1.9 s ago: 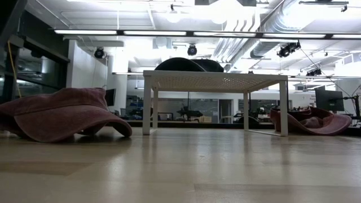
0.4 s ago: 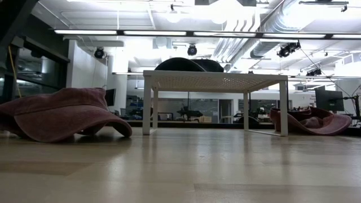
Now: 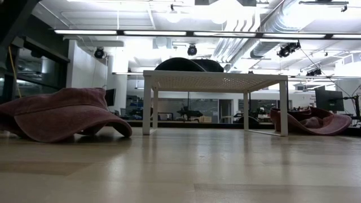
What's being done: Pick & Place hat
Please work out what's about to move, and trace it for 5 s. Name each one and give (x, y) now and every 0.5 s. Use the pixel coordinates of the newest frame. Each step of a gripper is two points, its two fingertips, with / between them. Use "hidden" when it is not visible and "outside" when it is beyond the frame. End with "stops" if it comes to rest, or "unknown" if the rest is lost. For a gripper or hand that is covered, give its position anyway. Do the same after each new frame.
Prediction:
black baseball cap: (190, 65) (190, 65) (190, 65) (190, 65) (190, 65) (190, 65) (189, 65) (187, 65) (183, 64) stops
dark baseball cap: hidden hidden (255, 1) hidden hidden (199, 24) (194, 40) (192, 49) (191, 52) stops
robot's left gripper: outside outside outside outside outside outside (186, 11)/(186, 10) (182, 29)/(182, 28) (178, 30)/(178, 29) (180, 32)/(180, 31) (182, 34)/(182, 33)

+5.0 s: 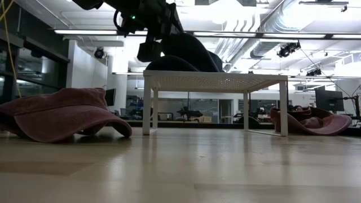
dark baseball cap: (191, 54) (193, 55) (193, 56) (193, 56) (196, 60) stops
robot's left gripper: (182, 34)/(182, 33) (186, 37)/(187, 32) (186, 39)/(188, 28) (177, 36)/(179, 25) (166, 33)/(169, 22) (160, 1)/outside outside outside outside outside outside

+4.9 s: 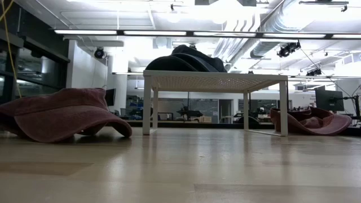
robot's left gripper: outside outside outside outside outside (115, 24)/(116, 12) (118, 28)/(120, 19) (117, 29)/(118, 21) (116, 29)/(117, 21) (113, 31)/(114, 23) (113, 32)/(114, 24)
robot's right gripper: outside outside outside outside outside outside (305, 34)/(309, 37) (302, 77)/(312, 81) (285, 102)/(298, 107) (283, 111)/(297, 115) (282, 121)/(296, 123)

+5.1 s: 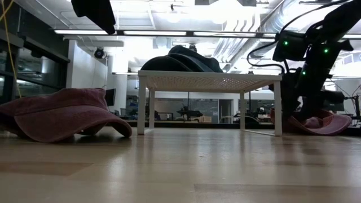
maroon baseball cap: (310, 122) (307, 123) (302, 121) (273, 90) (256, 35) (242, 21) (243, 32) (247, 26) (250, 15) stops
robot's left gripper: (113, 32)/(114, 24) (112, 33)/(112, 25) (112, 33)/(113, 25) (113, 33)/(114, 25) (116, 31)/(117, 24) (117, 31)/(119, 23) (117, 31)/(119, 23) (152, 21)/(158, 13) outside outside outside
robot's right gripper: (283, 123)/(296, 125) (290, 125)/(295, 126) (294, 116)/(295, 116) (281, 69)/(282, 69) (274, 14)/(274, 15) outside (276, 7)/(275, 8) (277, 6)/(277, 7) outside outside outside

